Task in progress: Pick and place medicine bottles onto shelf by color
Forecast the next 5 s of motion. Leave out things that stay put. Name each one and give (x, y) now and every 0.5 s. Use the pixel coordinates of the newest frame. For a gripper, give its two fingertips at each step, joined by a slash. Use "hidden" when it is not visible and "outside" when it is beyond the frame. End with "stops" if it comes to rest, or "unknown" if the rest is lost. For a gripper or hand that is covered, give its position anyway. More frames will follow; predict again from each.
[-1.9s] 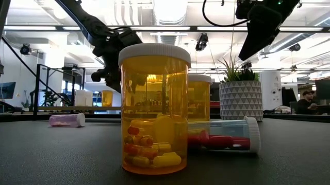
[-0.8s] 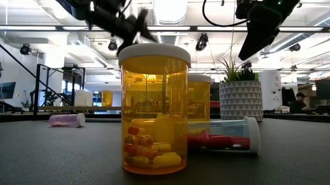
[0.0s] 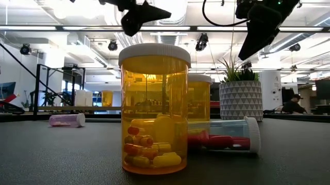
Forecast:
amber pill bottle with white cap: (194, 104) (194, 104) (194, 104) (194, 104) (194, 104) (194, 104) (194, 104) (201, 87) (191, 59) hidden (101, 74)
left gripper: (161, 16)/(171, 14) (186, 38)/(188, 25) (194, 37)/(196, 19) (198, 45)/(201, 21) (194, 42)/(199, 13) (192, 65)/(201, 51) (192, 91)/(202, 86) (201, 78)/(211, 71) (189, 53)/(202, 44) (144, 53)/(157, 49) (107, 66)/(121, 67)

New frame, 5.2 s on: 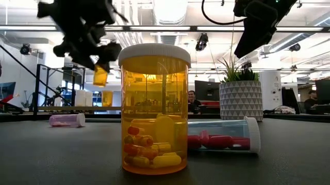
amber pill bottle with white cap: (101, 74) (101, 82) (101, 91) (102, 97) stops
left gripper: (94, 69)/(109, 72) (94, 78)/(109, 80) (94, 87)/(109, 88) (94, 94)/(108, 94) (95, 91)/(108, 92) (97, 80)/(109, 80) (111, 54)/(118, 48) (130, 23)/(134, 11) (146, 4)/(151, 1) (152, 0)/(158, 0) outside
right gripper: (234, 54)/(239, 58) (234, 54)/(239, 58) (234, 54)/(239, 58) (234, 54)/(239, 58) (234, 54)/(239, 58) (234, 54)/(239, 58) (234, 54)/(239, 58) (234, 54)/(239, 58) (222, 42)/(227, 49) (208, 30)/(212, 39) (201, 56)/(206, 64)

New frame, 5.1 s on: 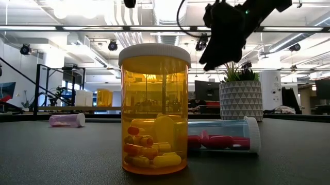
small purple pill bottle: (169, 122) (169, 122) (169, 122) hidden hidden hidden (186, 3) hidden hidden hidden hidden
left gripper: outside outside outside outside (142, 0)/(144, 0) (155, 6)/(153, 0) (168, 7)/(164, 0) (167, 2)/(168, 0) stops
right gripper: (200, 63)/(205, 70) (183, 98)/(190, 103) (172, 120)/(178, 122) (174, 89)/(180, 92) (176, 58)/(181, 63) (183, 26)/(186, 34) (189, 0)/(190, 10) (174, 0)/(176, 1) (176, 0)/(177, 1) (177, 0)/(179, 1) (179, 0)/(180, 0)

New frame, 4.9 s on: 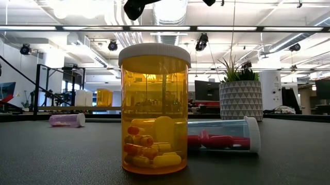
small purple pill bottle: hidden (174, 1) (165, 26) hidden (143, 86) (145, 95) (142, 96) (138, 97) stops
left gripper: (165, 0)/(168, 0) (168, 3)/(171, 0) (159, 26)/(166, 22) (142, 59)/(147, 57) (140, 85)/(146, 84) (143, 92)/(148, 92) (140, 92)/(144, 92) (137, 92)/(140, 92) stops
right gripper: (179, 0)/(180, 0) outside outside outside outside (235, 0)/(237, 0) (229, 3)/(229, 9) (225, 4)/(225, 13) (227, 4)/(227, 9) (226, 4)/(226, 10) (222, 5)/(223, 15)

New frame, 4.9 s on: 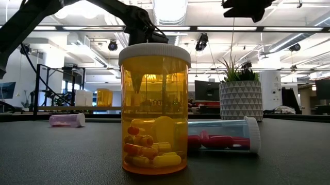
small purple pill bottle: (137, 97) (139, 97) (142, 97) (144, 97) stops
left gripper: (135, 93)/(139, 93) (138, 93)/(142, 93) (140, 94)/(145, 94) (143, 93)/(147, 93) (145, 89)/(150, 89) (148, 82)/(155, 81) (146, 74)/(155, 71) (144, 74)/(154, 70) (144, 78)/(153, 73) (142, 83)/(151, 79) (140, 91)/(150, 89)

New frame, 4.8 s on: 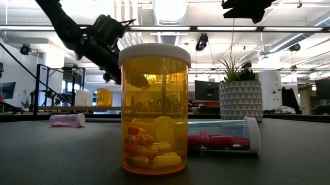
left gripper: (140, 89)/(150, 86) (140, 95)/(149, 94) (141, 95)/(149, 94) (141, 95)/(149, 94) (141, 95)/(148, 94) (141, 95)/(148, 94) (141, 95)/(148, 94) (141, 95)/(148, 94) (141, 95)/(148, 94) (139, 94)/(149, 93) (138, 92)/(150, 91)

